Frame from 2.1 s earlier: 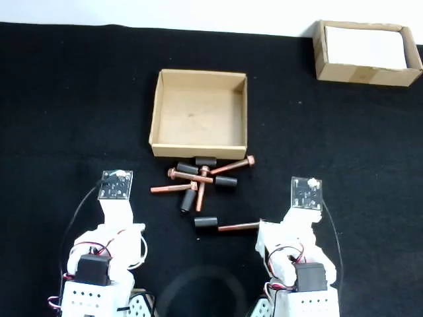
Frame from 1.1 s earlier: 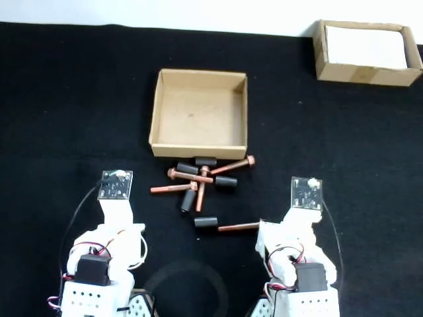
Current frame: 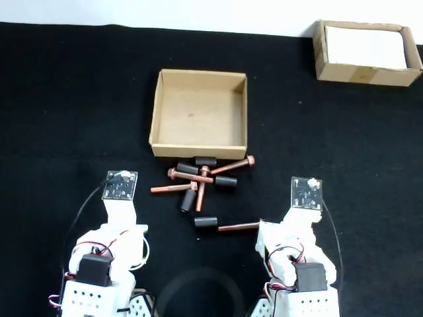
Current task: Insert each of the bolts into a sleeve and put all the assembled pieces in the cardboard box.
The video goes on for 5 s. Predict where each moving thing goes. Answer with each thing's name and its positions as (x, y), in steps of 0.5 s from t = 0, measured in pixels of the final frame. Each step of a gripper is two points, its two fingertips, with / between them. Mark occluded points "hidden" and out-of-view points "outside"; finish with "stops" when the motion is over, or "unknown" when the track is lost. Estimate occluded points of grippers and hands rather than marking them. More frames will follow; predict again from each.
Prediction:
left gripper: (126, 217)/(132, 217) (125, 209)/(131, 210) (123, 202)/(129, 202) (122, 194)/(128, 195) (122, 194)/(128, 195) (129, 192)/(135, 193) (149, 180)/(154, 185) (125, 171)/(129, 176) (114, 162)/(118, 166) stops
right gripper: (278, 221)/(271, 221) (278, 221)/(271, 221) (278, 221)/(271, 221) (278, 221)/(271, 221) (277, 213)/(270, 212) (272, 204)/(264, 203) (243, 195)/(237, 203) (203, 209)/(198, 227) (204, 209)/(198, 231) (204, 201)/(198, 224) (211, 183)/(207, 195)

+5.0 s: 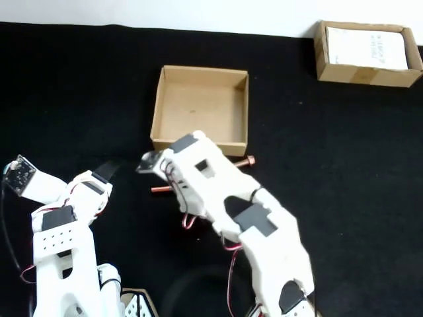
copper bolt: hidden (243, 227) (243, 227) (243, 227) (243, 227) (243, 227) hidden hidden hidden (236, 207) (235, 207)
left gripper: (116, 160)/(120, 164) (115, 168)/(120, 173) (126, 187)/(130, 193) (135, 205)/(159, 212) (186, 206)/(194, 239) (237, 208)/(229, 266) (241, 206)/(235, 252) (244, 204)/(241, 238) (248, 201)/(247, 223) (243, 198)/(243, 209) (243, 198)/(244, 207)
right gripper: (211, 183)/(207, 195) (221, 141)/(211, 149) (340, 173)/(324, 172) outside outside outside outside outside outside outside outside

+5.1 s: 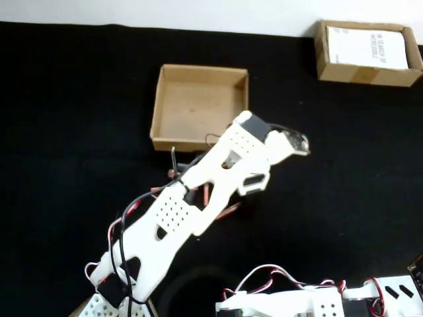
copper bolt: (235, 207) hidden hidden hidden (200, 154) (219, 151) (252, 146) (284, 141) (298, 139) (299, 139) (294, 136)
left gripper: (243, 197)/(245, 207) (248, 173)/(251, 181) (252, 148)/(258, 155) (229, 148)/(237, 156) (205, 148)/(216, 156) (215, 145)/(228, 153) (248, 138)/(261, 148) (281, 131)/(295, 143) (295, 128)/(309, 140) (296, 127)/(310, 139) (290, 125)/(304, 137)
right gripper: outside outside outside outside (299, 174)/(279, 170) (298, 173)/(278, 170) (297, 172)/(277, 169) (295, 170)/(276, 168) stops

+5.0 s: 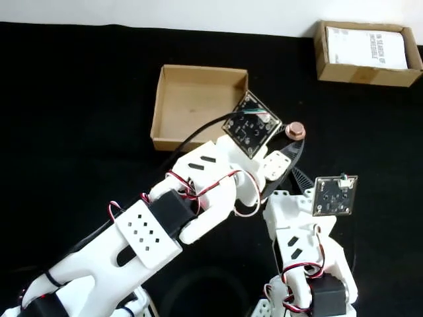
black sleeve: hidden hidden (287, 169) (291, 149) (297, 119) hidden hidden hidden (213, 122) (211, 135) (211, 139)
copper bolt: (294, 136) (289, 153) (288, 161) (292, 142) (275, 95) hidden hidden hidden (216, 123) (214, 135) (213, 139)
left gripper: (290, 125)/(304, 137) (285, 141)/(305, 157) (246, 144)/(275, 172) (168, 143)/(186, 160) (104, 151)/(109, 151) (93, 163)/(98, 163) (92, 166)/(96, 166) stops
right gripper: (293, 167)/(274, 165) (293, 168)/(274, 166) (294, 166)/(274, 161) (299, 145)/(278, 138) (283, 98)/(264, 96) (230, 88)/(218, 96) (217, 113)/(212, 126) (215, 117)/(211, 136) (215, 158)/(207, 177) (223, 168)/(215, 189) (226, 168)/(219, 187)

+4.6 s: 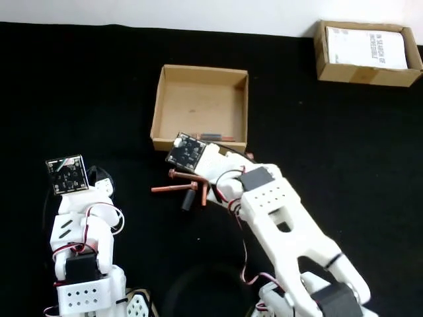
left gripper: (91, 166)/(96, 166) (90, 167)/(95, 167) (89, 167)/(94, 167) (88, 168)/(93, 168) (106, 156)/(112, 157) (123, 144)/(131, 147) (141, 132)/(150, 137) (197, 167)/(210, 185) (224, 165)/(235, 189) (229, 153)/(239, 176) (238, 149)/(246, 165)
right gripper: (225, 168)/(217, 190) (226, 168)/(219, 187) (227, 168)/(221, 184) (228, 168)/(223, 182) (291, 186)/(284, 192) (354, 203)/(345, 203) (418, 221)/(406, 214) outside outside outside outside

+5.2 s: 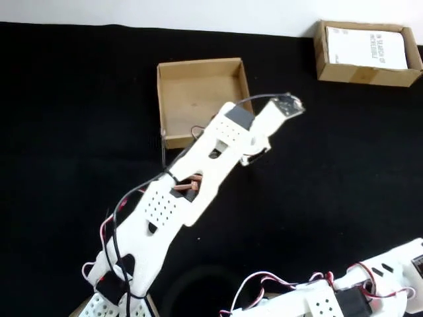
black sleeve: hidden hidden (318, 172) (305, 172) (292, 168) (276, 162) hidden hidden (266, 165) hidden hidden
copper bolt: hidden hidden (237, 61) (192, 63) (206, 112) (252, 113) (284, 120) (281, 123) (277, 124) (286, 128) (283, 127)
left gripper: (243, 147)/(249, 158) (238, 106)/(246, 117) (232, 66)/(243, 75) (184, 55)/(201, 69) (198, 105)/(215, 117) (247, 105)/(261, 115) (280, 111)/(294, 122) (278, 115)/(290, 125) (273, 116)/(285, 126) (281, 119)/(295, 131) (279, 118)/(293, 130)
right gripper: outside outside (325, 174)/(309, 166) (313, 173)/(296, 167) (300, 168)/(282, 163) (281, 162)/(263, 160) (274, 165)/(257, 164) stops

